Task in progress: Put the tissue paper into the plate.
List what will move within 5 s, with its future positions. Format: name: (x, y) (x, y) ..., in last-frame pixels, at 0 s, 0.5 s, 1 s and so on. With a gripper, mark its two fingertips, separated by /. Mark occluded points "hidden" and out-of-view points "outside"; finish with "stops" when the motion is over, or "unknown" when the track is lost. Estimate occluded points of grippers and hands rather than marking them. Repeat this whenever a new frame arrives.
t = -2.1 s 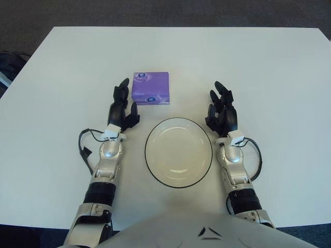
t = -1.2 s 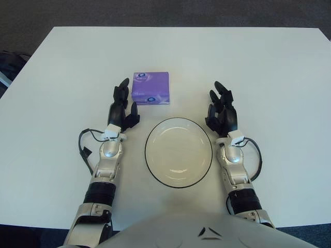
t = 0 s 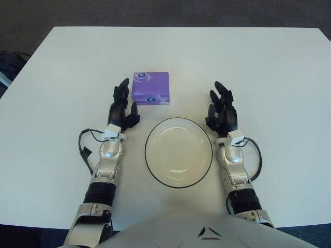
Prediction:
left robot hand: (134, 103)/(128, 79) (134, 102)/(128, 79) (125, 108)/(113, 84) (111, 90)/(95, 59) (112, 83)/(95, 49) (115, 78)/(98, 42) (123, 63)/(111, 19) (133, 70)/(128, 32) (137, 67)/(134, 32) (141, 73)/(140, 40) (145, 72)/(146, 40)
right robot hand: (211, 105)/(216, 82) (211, 105)/(216, 82) (212, 103)/(218, 80) (212, 102)/(217, 79) (212, 100)/(217, 78) (212, 99)/(217, 77) (210, 98)/(216, 76) stops

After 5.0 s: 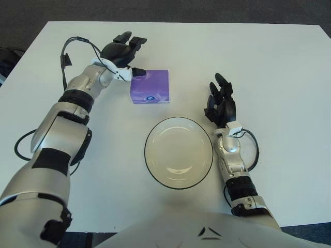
left robot hand: (145, 72)/(146, 40) (151, 75)/(154, 45) (151, 72)/(157, 39) (151, 67)/(159, 30) (148, 57)/(155, 15) (147, 58)/(155, 16) (149, 65)/(158, 27) (151, 73)/(162, 39) (151, 78)/(162, 47) (150, 83)/(164, 54) (148, 89)/(164, 63)

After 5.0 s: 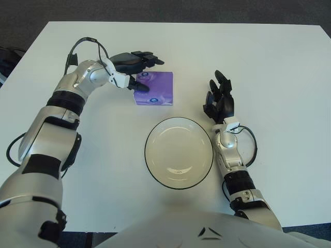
purple tissue pack: (154, 88) (154, 88) (154, 89) (154, 91) (155, 95) (158, 100) stops
left robot hand: (148, 89)/(164, 63) (148, 94)/(163, 69) (147, 96)/(164, 71) (146, 99)/(165, 72) (146, 103)/(168, 77) (147, 110)/(173, 84) (148, 113)/(174, 86) (149, 113)/(175, 85) (150, 113)/(175, 85) stops
right robot hand: (209, 92)/(216, 71) (209, 92)/(217, 71) (209, 92)/(217, 71) (209, 92)/(217, 71) (209, 92)/(218, 71) (209, 92)/(218, 71) (210, 92)/(219, 71) (211, 92)/(220, 72) (212, 94)/(221, 73) (213, 95)/(222, 75) (214, 96)/(223, 76)

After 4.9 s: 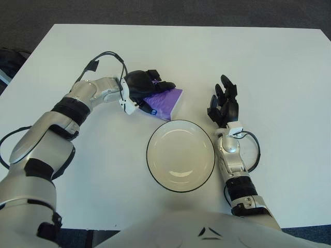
purple tissue pack: (160, 100) (160, 100) (160, 100) (160, 100) (156, 92) (153, 75) (161, 64) (165, 84) (165, 104) (165, 124) (164, 130)
left robot hand: (153, 113)/(175, 86) (153, 111)/(174, 87) (153, 110)/(172, 88) (153, 109)/(171, 89) (151, 102)/(166, 81) (146, 88)/(161, 61) (148, 80)/(166, 43) (147, 96)/(174, 64) (145, 111)/(179, 86) (142, 127)/(184, 108) (142, 134)/(184, 120)

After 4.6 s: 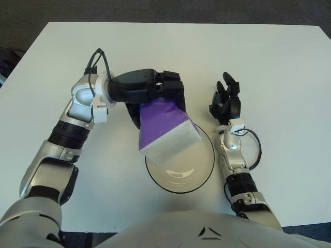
purple tissue pack: (165, 128) (164, 131) (163, 133) (165, 131) (167, 130) (170, 134) (173, 138) (176, 142) (177, 143) (177, 144) (178, 146)
cream plate with dark rim: (180, 157) (180, 157) (180, 157) (180, 157) (181, 158) (183, 161) (185, 164) (185, 164) (185, 164) (185, 165) (185, 167)
left robot hand: (141, 130)/(185, 112) (142, 135)/(183, 122) (144, 137)/(182, 127) (146, 135)/(182, 125) (149, 134)/(184, 124) (151, 137)/(187, 127) (154, 140)/(191, 130) (156, 143)/(194, 133) (157, 145)/(194, 135) (157, 145)/(195, 136) (158, 148)/(196, 136)

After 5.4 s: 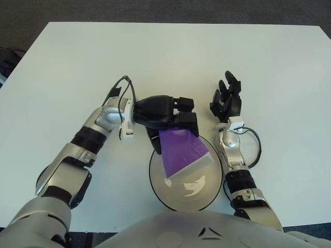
purple tissue pack: (183, 149) (183, 151) (184, 153) (185, 156) stops
left robot hand: (160, 153)/(198, 136) (159, 156)/(200, 138) (158, 157)/(202, 138) (159, 154)/(202, 135) (159, 152)/(201, 132) (158, 145)/(199, 119) (159, 126)/(195, 86) (154, 92)/(170, 40) (153, 81)/(163, 28) (142, 71)/(143, 32) (137, 76)/(132, 56)

